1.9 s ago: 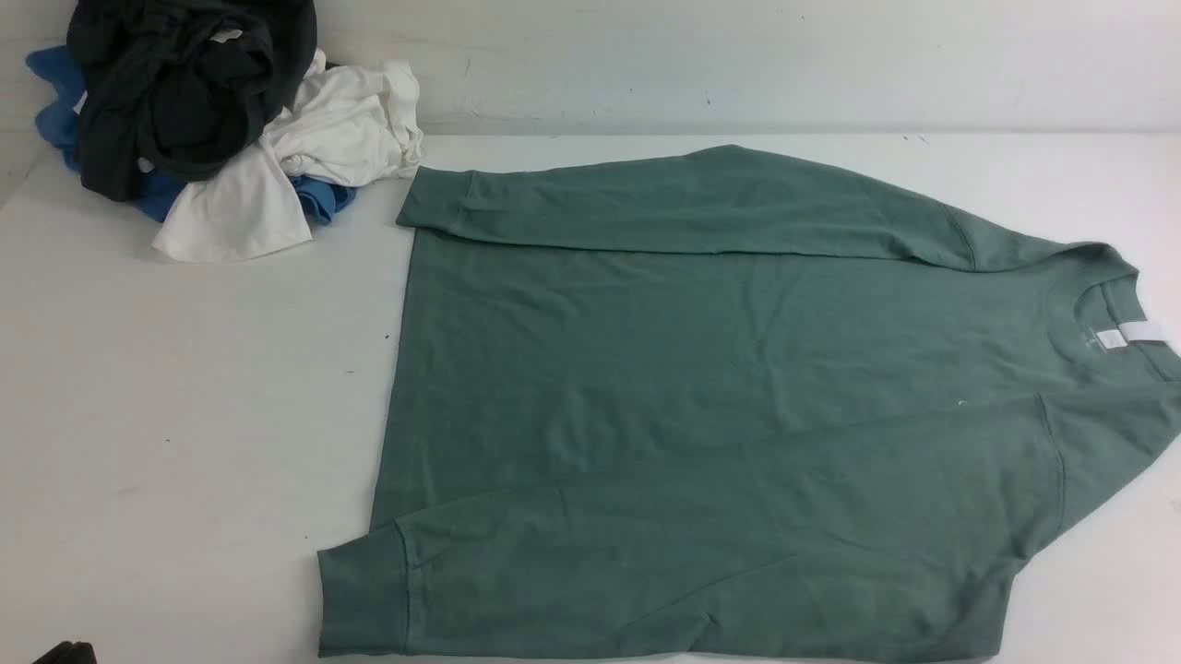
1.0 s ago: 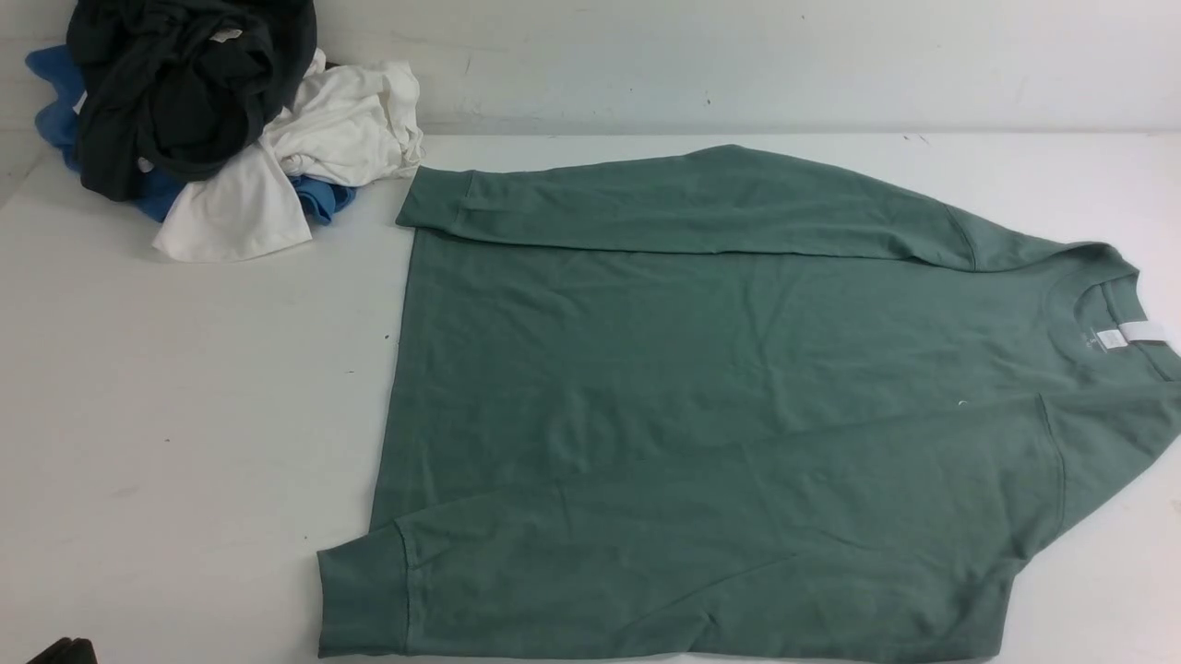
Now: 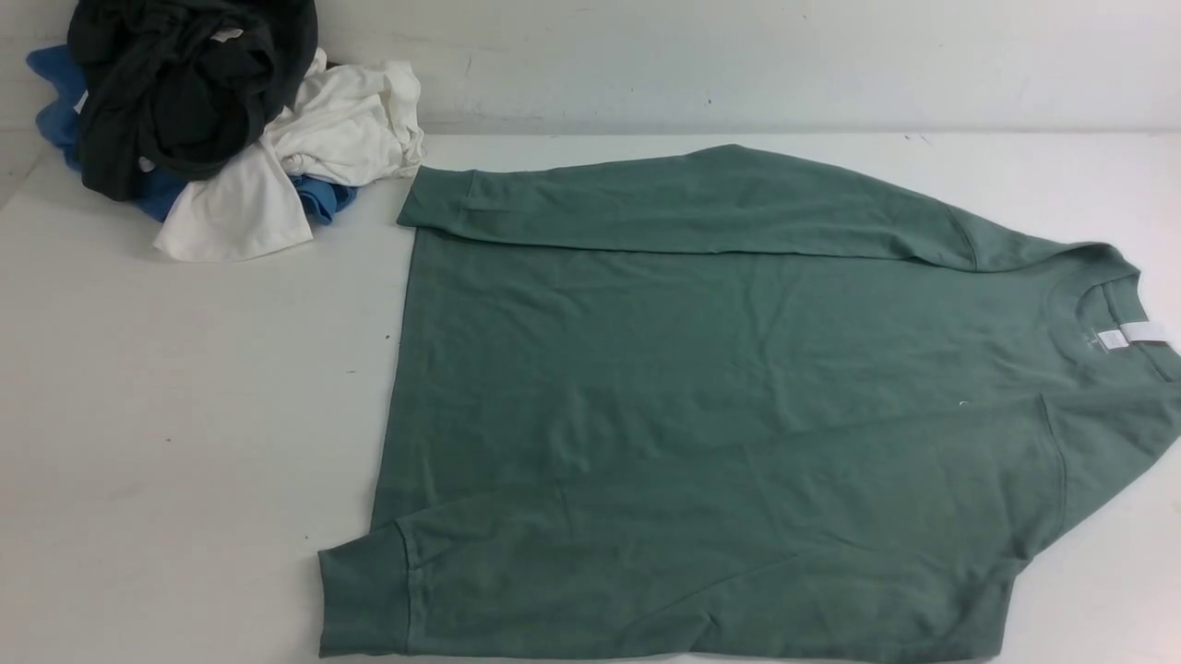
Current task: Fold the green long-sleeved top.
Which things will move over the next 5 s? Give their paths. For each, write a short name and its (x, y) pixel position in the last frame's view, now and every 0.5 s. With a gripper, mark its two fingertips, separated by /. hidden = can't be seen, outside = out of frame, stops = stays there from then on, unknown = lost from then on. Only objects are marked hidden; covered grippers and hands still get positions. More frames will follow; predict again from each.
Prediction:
green long-sleeved top: (736, 411) (736, 411) (736, 411) (736, 411) (724, 395) (720, 390) (720, 389) (720, 389) (717, 393) (711, 401) (705, 410)
robot's left gripper: outside (219, 523)/(221, 523) (277, 592)/(331, 589) (359, 576)/(365, 576) (357, 374)/(360, 375) (395, 293)/(406, 296) (376, 245)/(412, 258) (398, 182)/(444, 189) (400, 210)/(455, 207) (429, 207)/(436, 207) (410, 140)/(414, 140)
robot's right gripper: outside outside (983, 529)/(983, 529) (914, 522)/(914, 522) (912, 521)/(913, 520) (913, 518)/(914, 518) (900, 551)/(901, 551) (800, 520)/(801, 519) (755, 540)/(755, 540) (787, 576)/(787, 576) (857, 473)/(857, 473)

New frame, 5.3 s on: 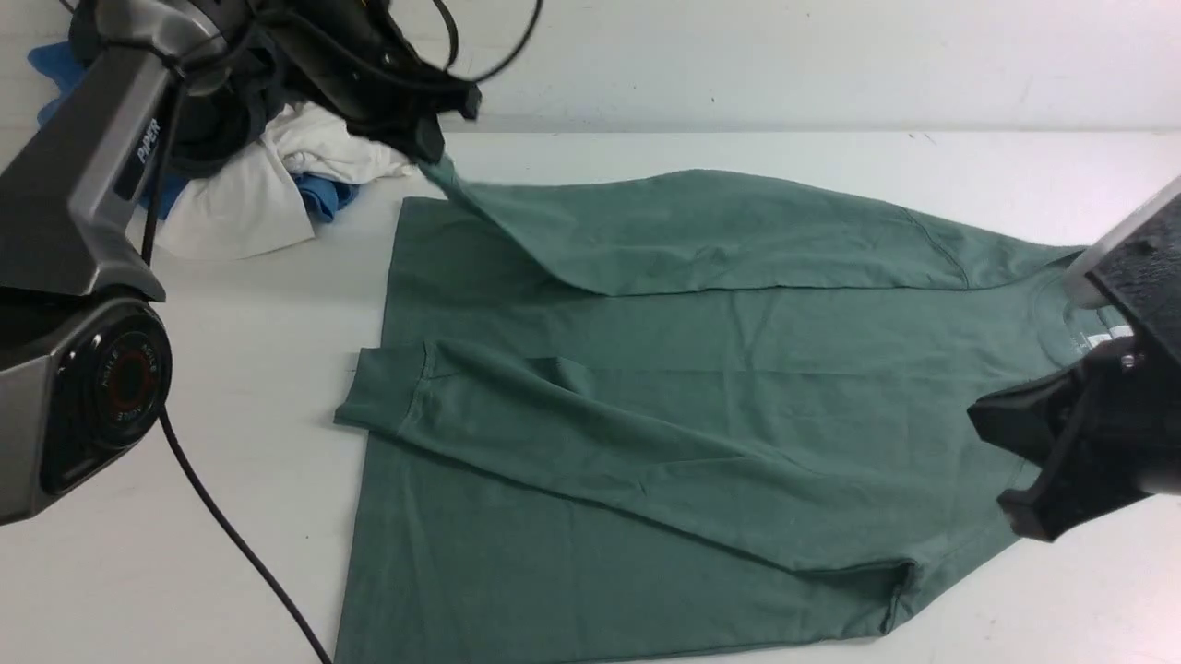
green long-sleeved top: (701, 415) (697, 419) (693, 424) (690, 426) (691, 420) (673, 412) (643, 413) (625, 392) (608, 367) (616, 374) (618, 376)
robot's left gripper: (436, 157)/(440, 158) (404, 274)/(407, 275) (363, 461)/(368, 462) (318, 472)/(374, 500) outside (269, 515)/(271, 516) (205, 462)/(207, 463) (184, 458)/(186, 460) (268, 184)/(270, 185) (279, 182)/(328, 198) (394, 261)/(405, 264)
robot's right gripper: (977, 422)/(977, 422) (993, 420)/(993, 419) (990, 411)/(991, 411) (991, 407)/(991, 406) (982, 417)/(982, 417) (1013, 557)/(1022, 536) (976, 615)/(987, 562) (1026, 529)/(1026, 528) (984, 331)/(985, 330) (934, 297)/(960, 286) (711, 337)/(711, 337)

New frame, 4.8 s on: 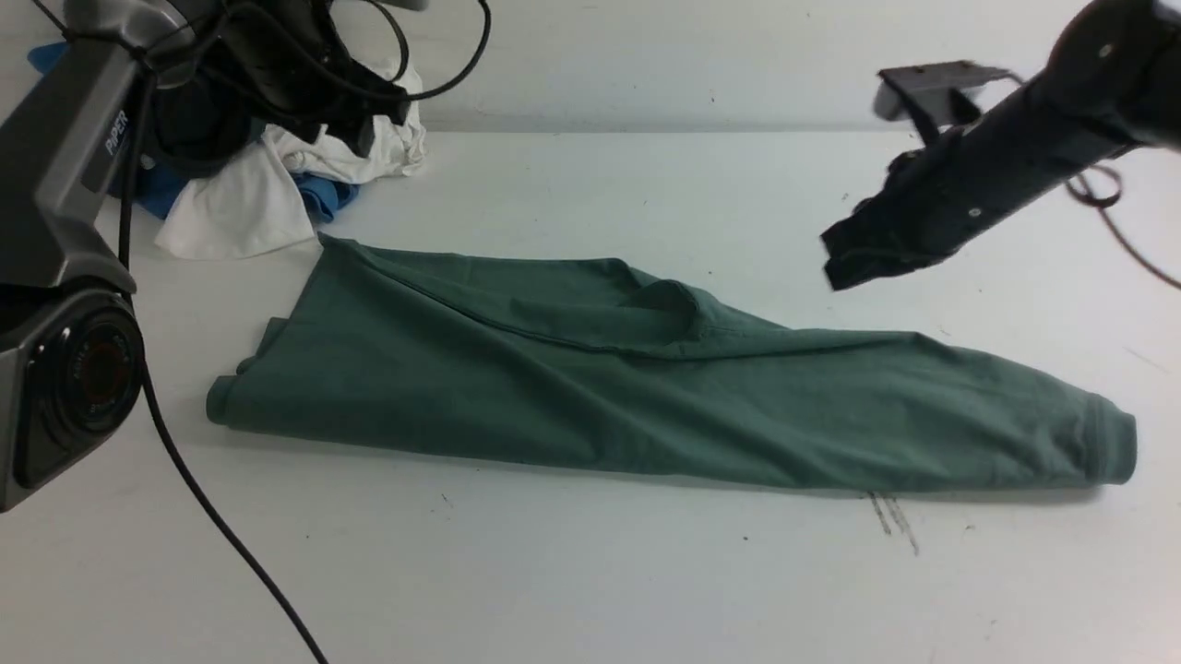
green long-sleeved top: (616, 374) (620, 378) (635, 372) (650, 365) (667, 358) (690, 350) (700, 347) (703, 349) (845, 321) (681, 358) (679, 358)
robot's left gripper: (331, 141)/(372, 151) (380, 420)/(380, 420) (373, 428)/(373, 428) (404, 297)/(404, 297) (331, 410)/(331, 410) (314, 368)/(314, 368) (325, 191)/(325, 191) (174, 394)/(174, 394) (118, 448)/(118, 448) (126, 435)/(126, 435) (138, 439)/(138, 439)
robot's right gripper: (825, 280)/(830, 278) (654, 372)/(654, 371) (743, 209)/(744, 209) (738, 326)/(739, 326) (800, 353)/(801, 353) (1010, 298)/(1019, 297) (1141, 369)/outside (1140, 401)/(1145, 402) (1070, 127)/(1073, 127) (545, 304)/(554, 303) (516, 308)/(552, 298)

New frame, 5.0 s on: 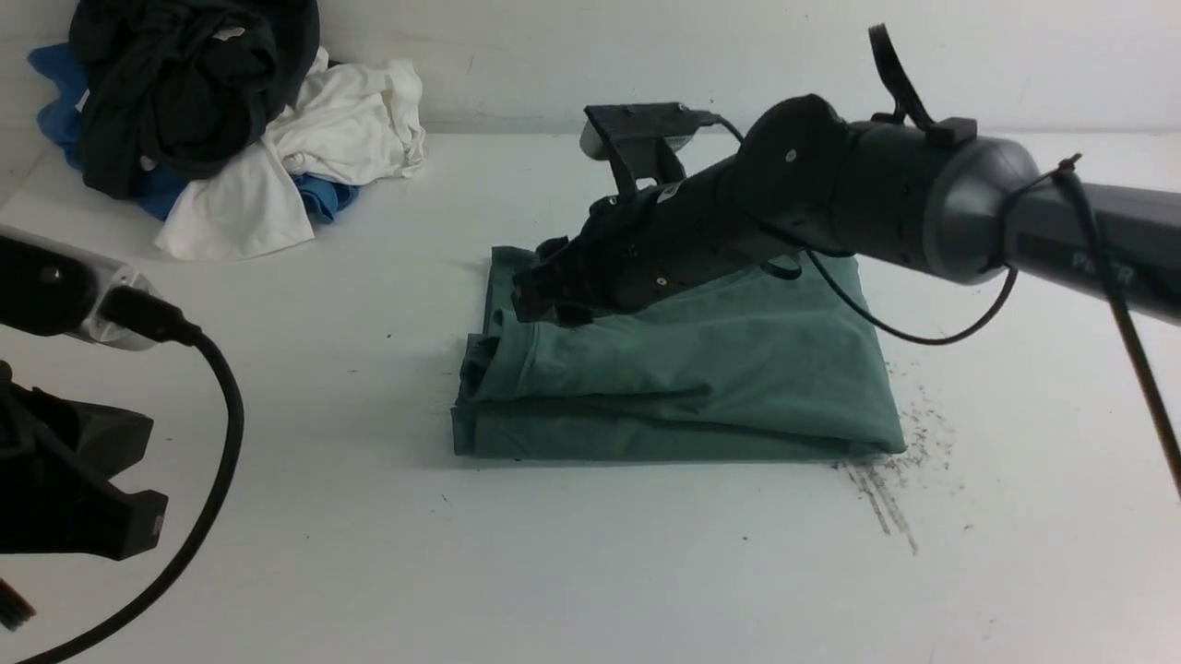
robot's left gripper: (138, 439)/(138, 439) (152, 421)/(152, 421) (436, 289)/(436, 289) (568, 345)/(568, 345) (529, 276)/(529, 276) (377, 311)/(377, 311) (92, 419)/(92, 419) (53, 595)/(53, 596) stops
robot's right gripper: (516, 308)/(552, 298) (513, 337)/(515, 336) (732, 323)/(734, 322) (756, 426)/(757, 425) (788, 419)/(790, 417) (1018, 215)/(1021, 213) (1156, 190)/(1160, 188) outside outside outside outside

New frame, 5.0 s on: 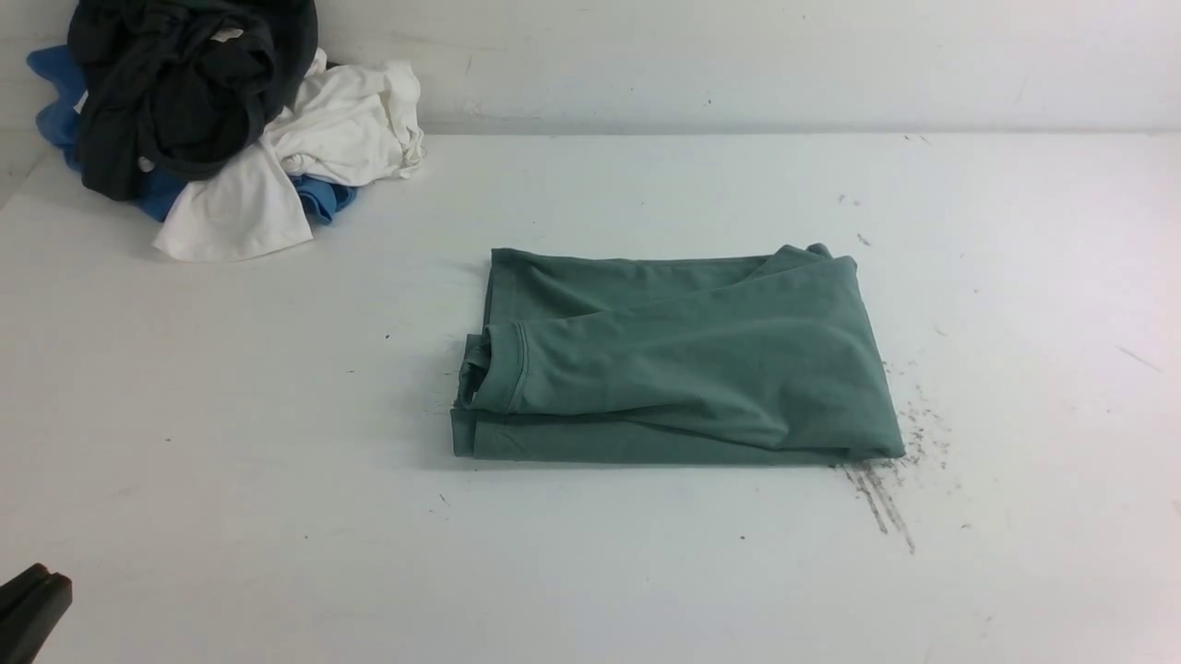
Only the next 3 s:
robot's left gripper: (56, 596)/(56, 596) (56, 596)/(56, 596) (64, 626)/(65, 626) outside stops

